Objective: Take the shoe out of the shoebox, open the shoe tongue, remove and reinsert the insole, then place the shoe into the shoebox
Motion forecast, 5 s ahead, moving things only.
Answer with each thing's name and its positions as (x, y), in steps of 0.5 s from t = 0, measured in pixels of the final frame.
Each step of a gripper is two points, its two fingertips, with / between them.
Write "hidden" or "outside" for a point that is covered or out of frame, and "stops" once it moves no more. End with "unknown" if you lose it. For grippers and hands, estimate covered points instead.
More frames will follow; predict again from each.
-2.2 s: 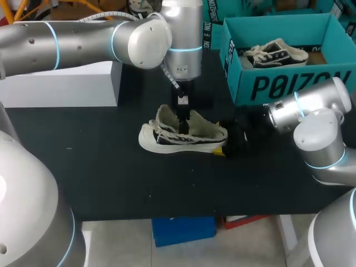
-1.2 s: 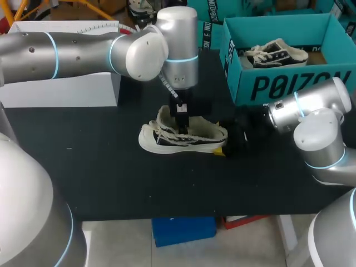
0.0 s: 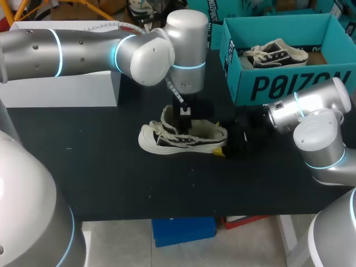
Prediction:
robot's left gripper: (186, 141)/(186, 145) (182, 136)/(182, 145) (182, 136)/(181, 144) (180, 134)/(179, 139) (178, 137)/(178, 138) (178, 137)/(178, 137) (178, 139)/(178, 139) (180, 136)/(180, 136) (180, 134)/(180, 134) (178, 131)/(178, 131) (187, 129)/(187, 140)

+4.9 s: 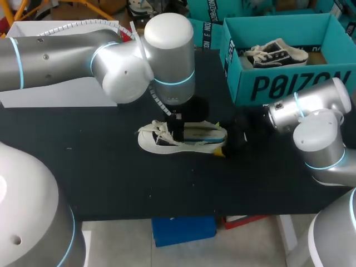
blue insole: (185, 137) (186, 137) (186, 137) (186, 137) (186, 137) (187, 136) (191, 133) (199, 121) (208, 105) (213, 98) (215, 96)
robot's left gripper: (182, 131)/(181, 139) (204, 123)/(200, 144) (211, 124)/(208, 144) (215, 124)/(212, 142) (217, 129)/(216, 137) (219, 131)/(218, 133) (222, 129)/(222, 130) (226, 110)/(225, 111) (229, 92)/(229, 94) (228, 74)/(227, 75) (226, 73)/(225, 74)

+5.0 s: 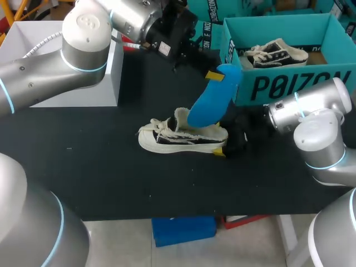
blue insole: (215, 96) (220, 89) (218, 84) (211, 86) (212, 90) stops
robot's left gripper: (226, 73)/(225, 74) (227, 64)/(226, 65) (224, 45)/(223, 46) (210, 47)/(210, 48) (209, 51)/(208, 51) stops
robot's right gripper: (214, 151)/(213, 133) (214, 151)/(213, 133) (214, 151)/(213, 133) (214, 151)/(213, 133) (214, 151)/(213, 133) (215, 153)/(212, 133) (219, 145)/(215, 126) (218, 139)/(216, 121) (217, 139)/(216, 121) (215, 139)/(215, 120) (212, 137)/(211, 118)

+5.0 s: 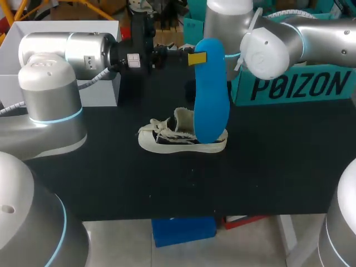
robot's right gripper: (212, 137)/(211, 118) (210, 136)/(210, 116) (214, 137)/(214, 116) (216, 141)/(217, 120) (218, 145)/(219, 124) (219, 149)/(220, 128) (223, 147)/(222, 126) (218, 132)/(215, 112) (209, 129)/(206, 110) (200, 131)/(197, 112) (193, 134)/(191, 116)

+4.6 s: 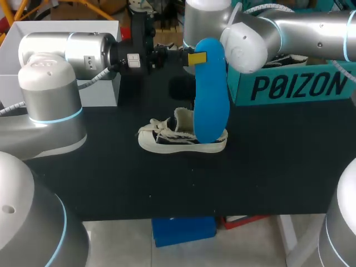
black and white sneaker: (183, 135) (183, 135) (183, 135) (183, 134) (183, 134) (181, 127) (178, 115) (176, 114) (175, 115) (175, 117) (176, 124)
robot's right gripper: (198, 132)/(196, 112) (192, 135)/(191, 116) (190, 135)/(188, 121) (189, 128)/(189, 127) (189, 127)/(189, 127) (187, 125)/(187, 125) (186, 109)/(186, 108) (187, 107)/(187, 107) (185, 110)/(185, 110) (185, 114)/(186, 114) (187, 125)/(188, 125)

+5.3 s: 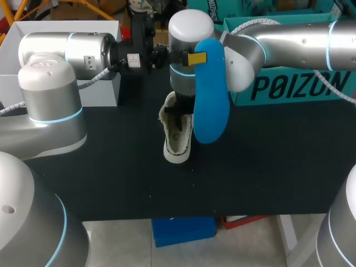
robot's right gripper: (184, 129)/(194, 128) (181, 130)/(207, 126) (184, 122)/(211, 118) (198, 121)/(225, 120) (208, 114)/(234, 116) (206, 107)/(228, 108) (205, 105)/(227, 104) (208, 93)/(228, 99) (215, 88)/(229, 98) (217, 85)/(226, 98) (217, 87)/(224, 101)

